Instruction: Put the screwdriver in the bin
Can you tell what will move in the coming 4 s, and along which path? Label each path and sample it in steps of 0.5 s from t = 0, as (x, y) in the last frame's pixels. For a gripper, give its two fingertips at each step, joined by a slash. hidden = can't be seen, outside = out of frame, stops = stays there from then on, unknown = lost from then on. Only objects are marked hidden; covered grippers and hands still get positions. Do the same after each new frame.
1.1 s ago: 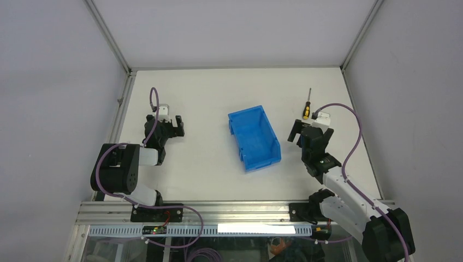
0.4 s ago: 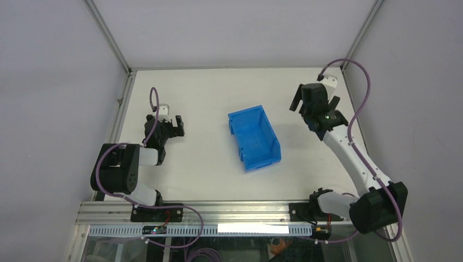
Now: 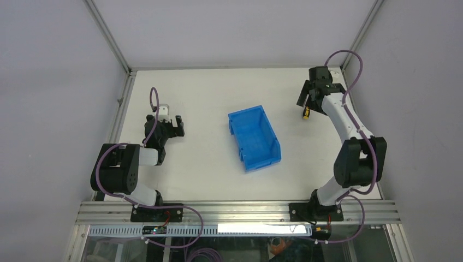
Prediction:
black and yellow screwdriver: (307, 105) (307, 105) (307, 104) (312, 90) (266, 110) (260, 137) (258, 141) stops
robot's right gripper: (305, 105)/(325, 113) (299, 106)/(316, 111) (305, 111)/(307, 112) (312, 96)/(317, 97) (266, 123)/(271, 123) (260, 148)/(265, 147) (256, 150)/(264, 149) (257, 129)/(277, 127) (302, 110)/(323, 118)

